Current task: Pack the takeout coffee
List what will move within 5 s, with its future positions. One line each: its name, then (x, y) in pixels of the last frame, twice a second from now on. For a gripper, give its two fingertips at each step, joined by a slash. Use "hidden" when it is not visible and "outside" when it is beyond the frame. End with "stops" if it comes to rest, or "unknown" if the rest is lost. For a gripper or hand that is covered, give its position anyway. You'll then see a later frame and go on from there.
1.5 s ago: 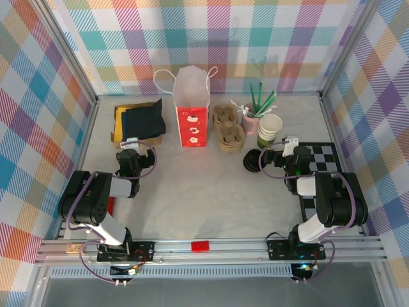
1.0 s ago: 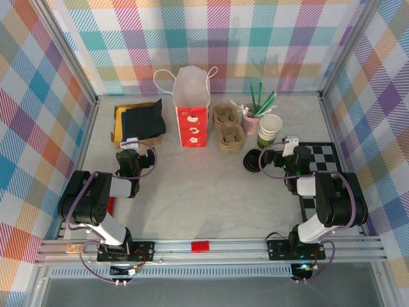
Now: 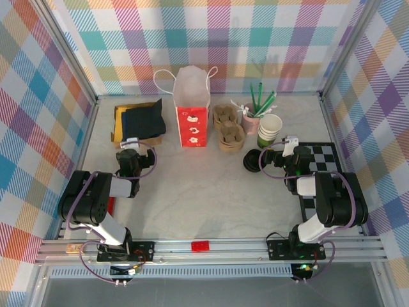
robot's left gripper: (127, 151)/(148, 148) (122, 150)/(145, 145) (120, 147)/(143, 138) (161, 180)/(183, 180) (179, 186)/(200, 188) (180, 185)/(200, 186) (177, 185)/(196, 185) (175, 185)/(194, 184) (169, 186)/(188, 185) stops
robot's right gripper: (267, 148)/(288, 147) (270, 147)/(291, 147) (282, 128)/(303, 138) (279, 124)/(297, 132) (277, 127)/(290, 132) (277, 123)/(287, 128) (277, 126)/(284, 129) (278, 128)/(282, 130) (278, 128)/(280, 129) stops

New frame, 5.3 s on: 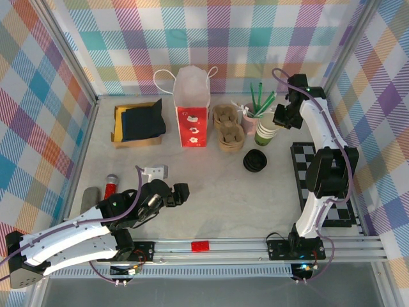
green paper cup: (268, 126) (269, 127) (269, 127) (269, 127) (269, 126) (271, 123) (273, 120) (276, 114) (280, 109) (264, 133) (239, 164)
stack of paper cups: (266, 130) (268, 133) (268, 133) (267, 133) (268, 133) (272, 133) (273, 132) (275, 132) (277, 132) stops
robot's left gripper: (166, 187)/(185, 186) (165, 187)/(184, 186) (164, 187)/(183, 185) (160, 187)/(179, 185) (158, 187)/(177, 185) (158, 187)/(177, 186) (157, 186)/(176, 184) (157, 184)/(176, 183) (155, 183)/(174, 181) (155, 184)/(173, 182) (158, 185)/(176, 184)
robot's right gripper: (279, 125)/(280, 125) (278, 126)/(281, 126) (278, 124)/(281, 125) (279, 125)/(282, 126) (280, 125)/(280, 125) (282, 118)/(282, 118) (285, 116)/(285, 116) (289, 108)/(289, 108) (296, 103)/(296, 103) (282, 129)/(282, 129) (250, 162)/(250, 162)

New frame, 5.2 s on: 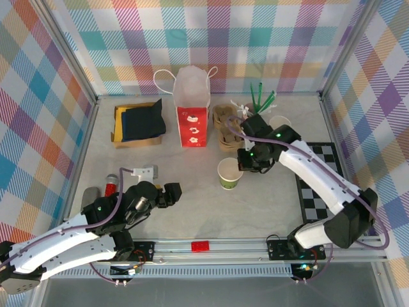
robot's right gripper: (242, 167)/(243, 167) (234, 168)/(234, 168) (233, 167)/(233, 167) (233, 166)/(237, 166) (240, 158)/(250, 157) (247, 153)/(265, 151) (245, 156)/(257, 154) (244, 158)/(253, 157) (245, 158)/(253, 157) stops

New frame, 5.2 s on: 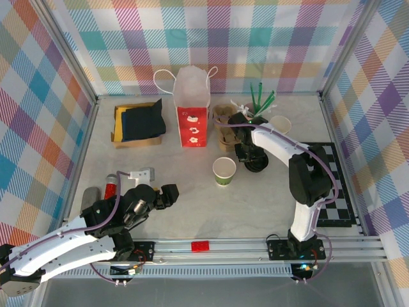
black cup lid: (257, 160) (259, 157) (245, 136) (232, 115) (218, 94) (220, 92) (223, 89) (223, 88) (221, 89) (219, 91) (218, 91)
robot's left gripper: (158, 189)/(175, 186) (158, 189)/(175, 186) (166, 180)/(181, 179) (181, 157)/(189, 159) (200, 139)/(202, 142) (207, 125)/(207, 128) (202, 115)/(200, 116) (202, 107)/(201, 106) (205, 106)/(203, 105) (204, 104)/(201, 103) (202, 103)/(200, 102)
robot's right gripper: (248, 159)/(251, 159) (250, 157)/(252, 157) (236, 134)/(239, 133) (228, 113)/(228, 113) (230, 96)/(228, 96) (234, 92)/(231, 92) (239, 90)/(236, 90) (241, 91)/(238, 91) (237, 91)/(234, 91) (234, 94)/(231, 95) (235, 94)/(232, 95)

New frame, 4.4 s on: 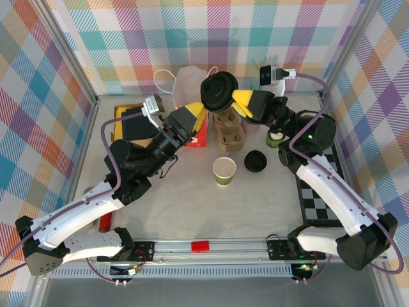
black cup lid: (219, 91) (218, 91) (218, 91) (217, 92) (217, 91) (216, 93) (216, 101) (217, 123) (219, 146) (220, 164) (222, 168)
robot's left gripper: (204, 105)/(201, 103) (203, 103)/(200, 102) (203, 103)/(200, 102) (202, 102)/(200, 101) (202, 102)/(200, 102) (203, 104)/(202, 103) (201, 110)/(201, 109) (204, 140)/(204, 139) (206, 161)/(207, 160) (209, 167)/(210, 166) (212, 170)/(212, 169)
robot's right gripper: (235, 94)/(232, 94) (235, 94)/(231, 95) (235, 94)/(231, 94) (233, 96)/(230, 96) (233, 97)/(229, 97) (236, 101)/(229, 102) (253, 115)/(249, 116) (254, 130)/(264, 132) (252, 140)/(265, 142) (255, 141)/(267, 143) (256, 141)/(268, 143)

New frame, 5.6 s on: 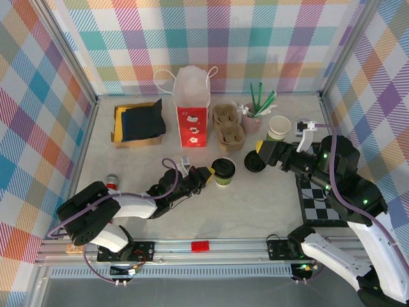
robot's right gripper: (257, 142)/(269, 143) (259, 143)/(270, 144) (259, 143)/(270, 143) (258, 142)/(269, 143) (259, 142)/(270, 143) (259, 141)/(270, 142) (259, 141)/(269, 142) (259, 141)/(270, 142) (255, 142)/(270, 144) (238, 148)/(259, 149) (239, 151)/(259, 154)

